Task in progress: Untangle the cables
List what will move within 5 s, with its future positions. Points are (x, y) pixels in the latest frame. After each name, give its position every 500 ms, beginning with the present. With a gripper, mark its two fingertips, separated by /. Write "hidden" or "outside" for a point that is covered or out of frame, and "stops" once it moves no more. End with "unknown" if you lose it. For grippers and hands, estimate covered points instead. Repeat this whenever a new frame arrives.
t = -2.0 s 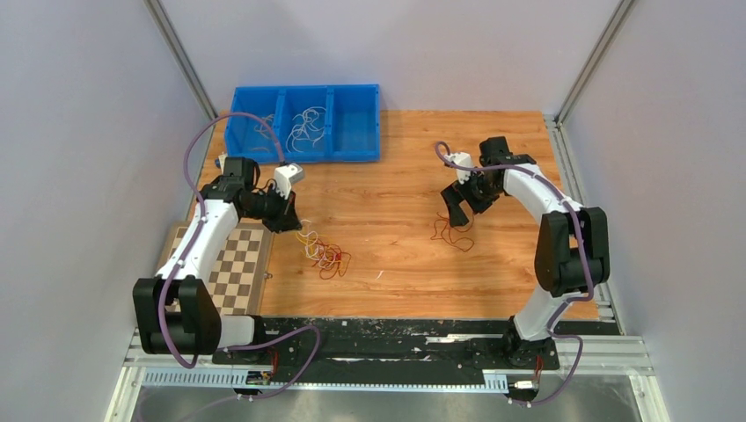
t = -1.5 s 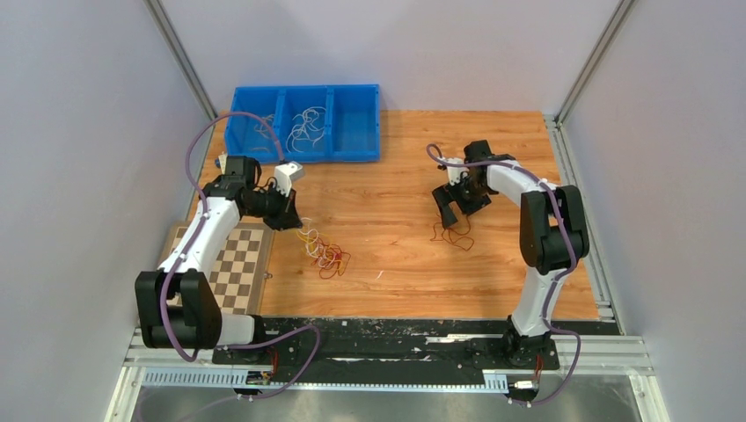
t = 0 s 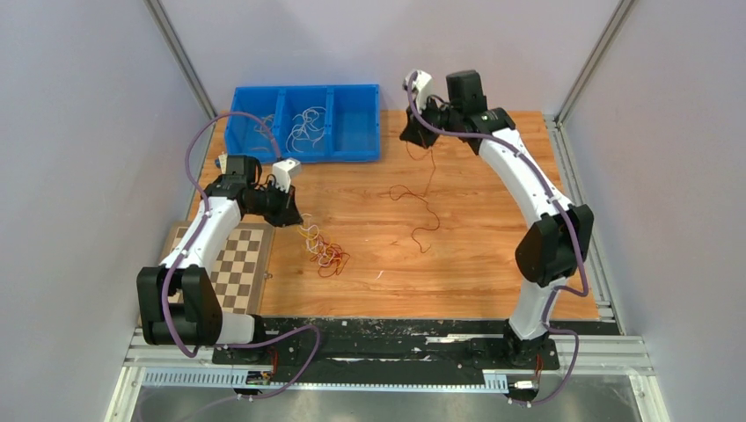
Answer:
red cable: (417, 200) (411, 200) (412, 203) (417, 210) (417, 210) (415, 206) (396, 171) (358, 110) (354, 132) (356, 140) (356, 140)
long red cable: (331, 258) (330, 257) (330, 256) (330, 256) (330, 256) (330, 256) (330, 256) (330, 256) (330, 255) (349, 249) (373, 240)
yellow cable: (314, 240) (314, 238) (314, 238) (314, 238) (314, 238) (314, 238) (314, 237) (315, 237) (316, 236) (339, 228) (361, 231)
white cable: (317, 242) (317, 241) (317, 240) (317, 240) (317, 240) (317, 240) (317, 240) (318, 239) (319, 237) (342, 229) (364, 233)
robot's left gripper: (303, 221)/(303, 221) (303, 219)/(303, 219) (303, 220)/(303, 220) (302, 220)/(302, 220) (302, 220)/(302, 220) (302, 220)/(302, 220) (302, 220)/(302, 220) (303, 216)/(303, 216) (304, 217)/(304, 217) (328, 215)/(328, 215) (337, 211)/(346, 219)
robot's right gripper: (400, 139)/(401, 138) (382, 101)/(383, 100) (410, 189)/(411, 188) (406, 210)/(423, 193) (402, 213)/(419, 197) (412, 199)/(413, 198) (392, 150)/(393, 150) (356, 82)/(357, 80) (341, 100)/(358, 82) (385, 121)/(406, 95) (427, 216)/(444, 199)

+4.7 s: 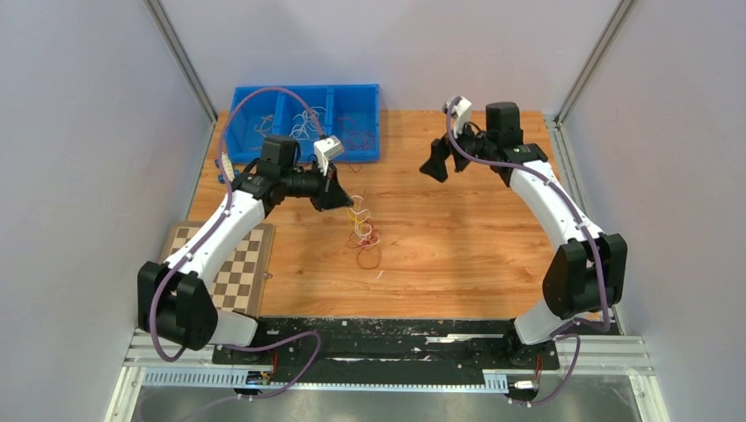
long red cable: (366, 244) (379, 236) (382, 234) (381, 234) (381, 232) (368, 189) (320, 180) (319, 181) (320, 182) (294, 142) (281, 110)
yellow cable: (359, 222) (363, 240) (364, 244) (364, 244) (363, 243) (433, 192) (390, 209) (378, 215) (379, 216) (409, 227) (440, 231)
white cable: (361, 222) (366, 243) (367, 247) (367, 247) (367, 246) (430, 196) (382, 210) (369, 215) (371, 215) (402, 225) (433, 225)
robot's left gripper: (352, 203)/(352, 203) (314, 235)/(327, 238) (337, 221)/(348, 229) (367, 221)/(376, 228) (372, 215)/(372, 215) (304, 172)/(304, 172) (272, 157)/(272, 157) (288, 132)/(288, 132) (297, 142)/(297, 142) (245, 85)/(245, 85) (198, 12)/(198, 12)
robot's right gripper: (419, 169)/(439, 148) (424, 226)/(438, 211) (398, 233)/(409, 224) (399, 237)/(408, 232) (407, 234)/(408, 233) (460, 198)/(461, 198) (498, 212)/(500, 211) (445, 201)/(463, 182) (363, 214)/(374, 195) (386, 220)/(390, 216) (434, 229)/(437, 226)

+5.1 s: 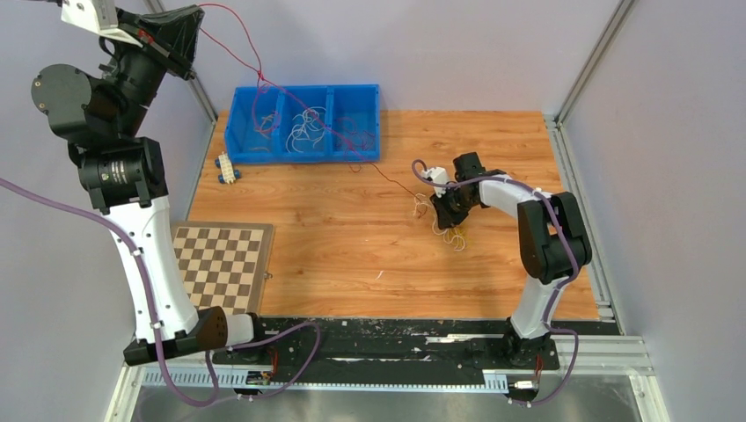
long red cable: (283, 106) (264, 91) (243, 84) (223, 95) (178, 117) (143, 142) (236, 129) (277, 163) (294, 243) (299, 265) (303, 270)
yellow cable: (446, 230) (460, 224) (478, 212) (474, 207) (476, 207) (501, 232) (515, 232) (508, 237) (508, 237) (507, 237) (501, 237)
white cable: (439, 223) (452, 220) (489, 220) (493, 220) (503, 219) (518, 224) (517, 228) (512, 235) stops
robot's left gripper: (195, 6)/(195, 6) outside outside (52, 1)/(52, 1) (51, 47)/(51, 47) (72, 77)/(72, 77) (181, 50)/(181, 50) (209, 62)/(209, 62) (302, 208)/(302, 208) (295, 253)/(308, 269) (287, 276)/(298, 296)
robot's right gripper: (441, 228)/(442, 226) (456, 227)/(457, 226) (488, 223)/(489, 222) (501, 221)/(502, 221) (508, 223)/(509, 222) (521, 224)/(522, 224) (517, 227)/(518, 227) (511, 234)/(512, 233) stops

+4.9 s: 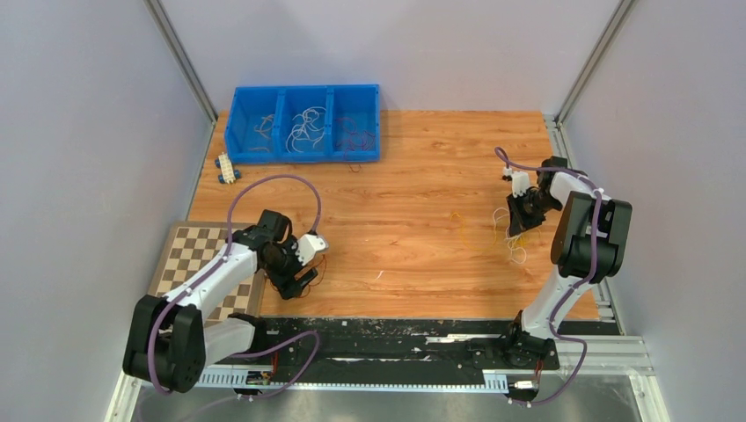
long red cable: (302, 272) (312, 259) (336, 185) (344, 120) (356, 121) stops
yellow cable: (501, 237) (501, 237) (499, 237) (492, 239) (486, 238) (482, 237) (448, 234) (403, 249) (404, 250) (407, 252) (396, 241)
white cable: (511, 237) (509, 237) (507, 238) (500, 242) (494, 242) (488, 240) (447, 234) (400, 254) (401, 259) (403, 262) (390, 244)
robot's left gripper: (287, 274)/(299, 295) (300, 260)/(300, 260) (324, 200)/(324, 200) (334, 119)/(334, 119) (336, 101)/(353, 110) (335, 156)/(346, 158) (336, 170)/(350, 180) (329, 209)/(342, 228) (351, 242)/(361, 252) (339, 230)/(352, 233) (341, 230)/(353, 232)
robot's right gripper: (510, 235)/(511, 234) (508, 235)/(509, 235) (508, 236)/(509, 235) (500, 240)/(500, 240) (492, 242)/(493, 242) (489, 239)/(490, 239) (442, 214)/(442, 213) (427, 243)/(433, 234) (408, 247)/(414, 238) (392, 257)/(399, 243) (391, 238)/(392, 237)

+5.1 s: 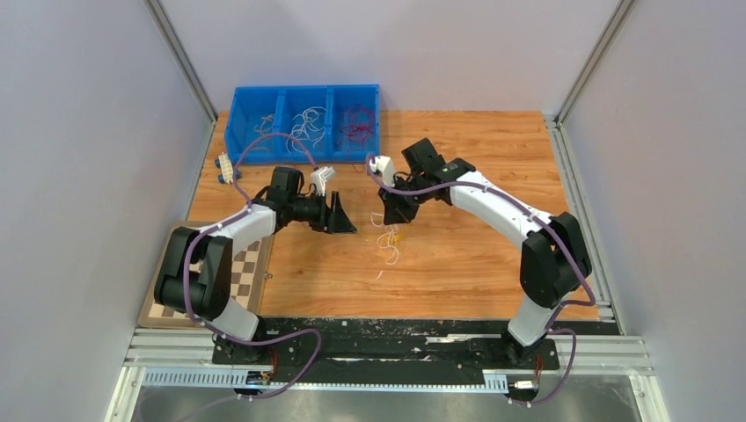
yellow cable: (393, 238) (384, 233) (385, 230) (385, 229) (384, 231) (380, 231) (348, 229) (317, 231) (300, 224) (306, 200) (282, 158)
white cable: (386, 239) (378, 232) (379, 229) (379, 226) (378, 231) (375, 231) (415, 205) (500, 199) (545, 197) (506, 202) (464, 223)
robot's left gripper: (346, 228)/(357, 230) (352, 225)/(358, 229) (362, 233)/(365, 235) (371, 235)/(374, 237) (373, 236)/(377, 237) (376, 238)/(376, 238) (330, 232)/(330, 232) (290, 233)/(290, 233) (308, 218)/(308, 218) (297, 207)/(297, 207) (260, 136)/(260, 136)
robot's right gripper: (384, 224)/(385, 223) (375, 214)/(376, 214) (375, 210)/(375, 209) (374, 208)/(375, 207) (370, 212)/(371, 211) (370, 213)/(370, 212) (476, 179)/(476, 179) (557, 182)/(558, 182) (543, 177)/(544, 177) (484, 195)/(485, 195) (473, 205)/(473, 204)

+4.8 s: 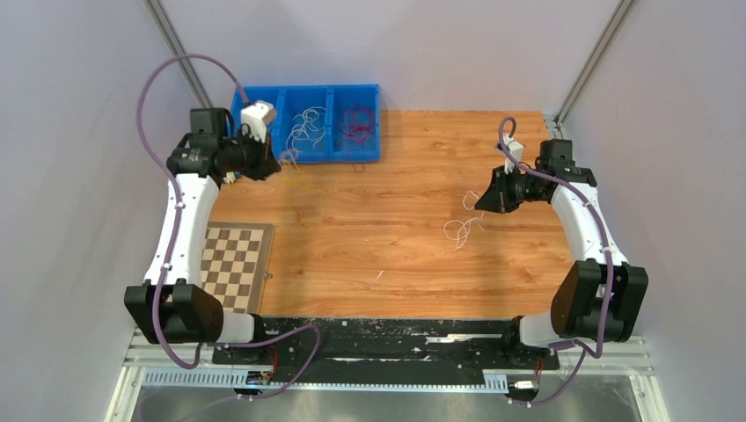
yellow cable: (291, 173) (263, 129) (251, 105) (260, 127) stops
white cable: (464, 223) (463, 223) (462, 222) (443, 217) (373, 221) (371, 231) (373, 231) (374, 233) (370, 234) (323, 171) (295, 99)
robot's left gripper: (280, 169)/(280, 169) (248, 108)/(248, 108) (230, 65)/(234, 65) (244, 100)/(264, 101) (260, 126)/(279, 135) (325, 219)/(340, 231) (351, 239)/(370, 248) (375, 233)/(399, 245) (374, 234)/(376, 235) (330, 175)/(330, 175) (292, 95)/(292, 95)
robot's right gripper: (475, 206)/(476, 206) (472, 204)/(473, 204) (471, 209)/(472, 208) (437, 194)/(438, 194) (400, 212)/(408, 205) (432, 210)/(449, 204) (436, 215)/(454, 207) stops

